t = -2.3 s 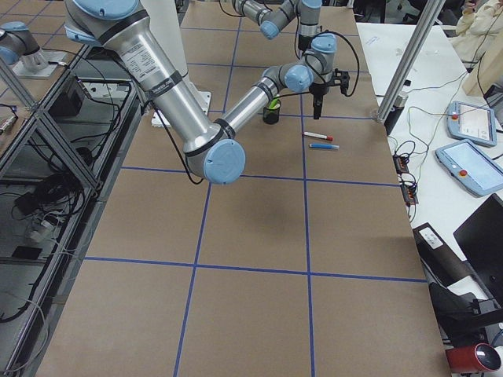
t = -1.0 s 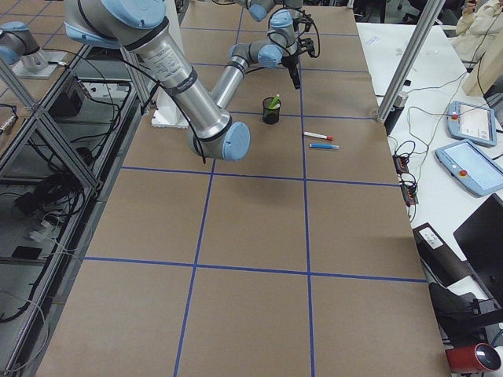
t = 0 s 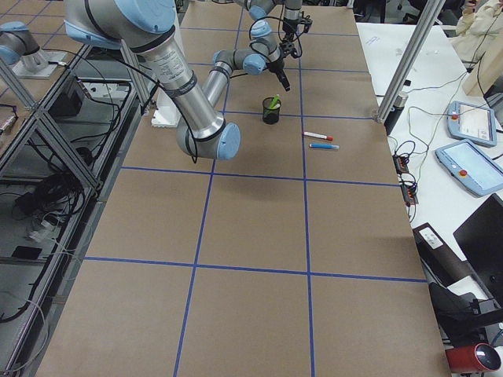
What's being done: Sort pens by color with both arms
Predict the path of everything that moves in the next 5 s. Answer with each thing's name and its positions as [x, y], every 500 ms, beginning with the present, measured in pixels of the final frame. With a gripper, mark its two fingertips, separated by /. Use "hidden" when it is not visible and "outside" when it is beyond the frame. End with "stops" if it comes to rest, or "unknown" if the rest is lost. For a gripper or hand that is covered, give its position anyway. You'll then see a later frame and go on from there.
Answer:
robot's right gripper: [281, 81]/[288, 91] [281, 88]/[287, 97] [282, 90]/[287, 98] [282, 93]/[286, 100] [281, 95]/[285, 102] [277, 96]/[281, 102] stops

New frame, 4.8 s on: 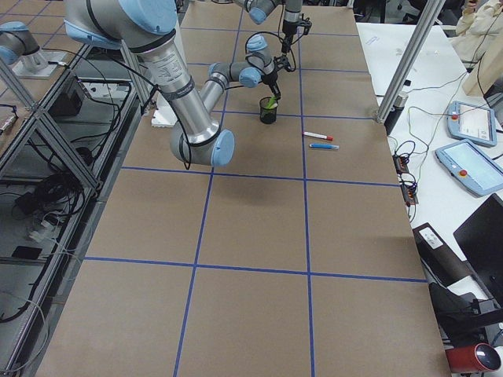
green highlighter pen: [269, 106] [268, 104] [267, 103] [266, 101] [270, 95] [276, 90] [292, 92] [306, 95] [308, 103] [309, 111] [311, 117]
robot's right gripper: [277, 96]/[279, 100] [276, 97]/[278, 100] [276, 97]/[277, 100] [274, 92]/[275, 94] [277, 86]/[278, 88] [287, 79]/[288, 82] [304, 81]/[304, 83] [319, 90]/[319, 93] [325, 103]/[325, 106] [325, 110]/[325, 113] [322, 113]/[322, 115]

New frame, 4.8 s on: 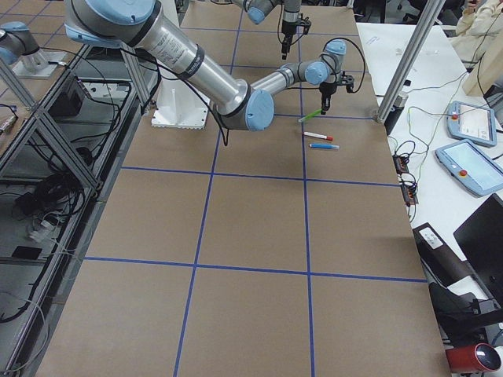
robot's left gripper: [287, 53]/[284, 59] [287, 53]/[284, 59] [287, 53]/[284, 60] [286, 55]/[283, 61] [285, 57]/[285, 63] [285, 61]/[283, 67] [289, 72]/[284, 77] [285, 81]/[276, 87] [281, 89]/[272, 95] [280, 93]/[270, 99] [276, 98]/[266, 103]
robot's right gripper: [323, 112]/[323, 114] [322, 113]/[322, 115] [323, 112]/[323, 117] [324, 113]/[326, 121] [325, 123]/[328, 134] [327, 130]/[329, 144] [329, 133]/[331, 148] [329, 134]/[331, 149] [335, 147]/[337, 165] [342, 170]/[344, 190] [346, 182]/[347, 202]

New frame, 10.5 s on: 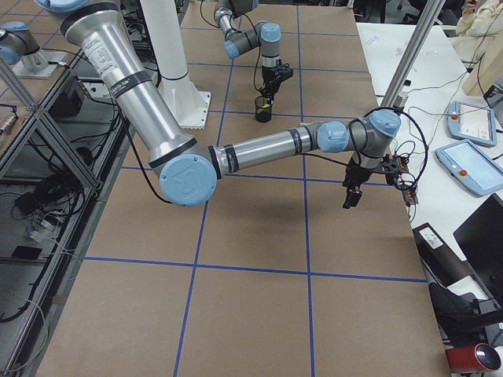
yellow highlighter pen: [264, 109] [265, 102] [267, 95] [286, 83] [298, 85] [304, 92] [301, 105] [303, 108] [305, 111] [307, 114] [307, 116]
robot's left gripper: [272, 103]/[270, 104] [270, 98]/[268, 99] [277, 87]/[276, 88] [300, 75]/[298, 77] [316, 78]/[315, 79] [315, 86]/[314, 88] [312, 99]/[312, 101] [314, 102]/[314, 104] [313, 104]/[313, 105] [313, 104]/[313, 106] [317, 99]/[317, 103]

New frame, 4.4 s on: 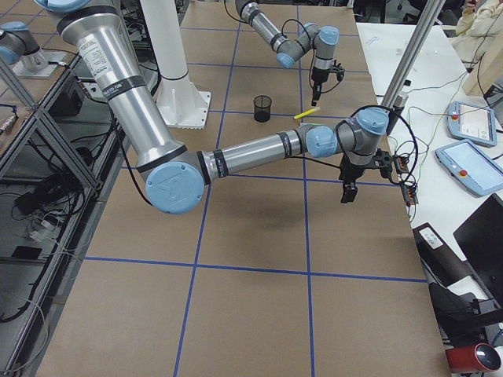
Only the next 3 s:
robot's left gripper: [313, 104]/[313, 106] [315, 102]/[315, 106] [322, 78]/[322, 84] [318, 38]/[319, 42] [303, 7]/[302, 9] outside outside
robot's right gripper: [341, 181]/[343, 202] [341, 181]/[343, 202] [339, 181]/[341, 203] [336, 185]/[339, 207] [330, 180]/[332, 204] [314, 190]/[316, 215] [305, 200]/[308, 225]

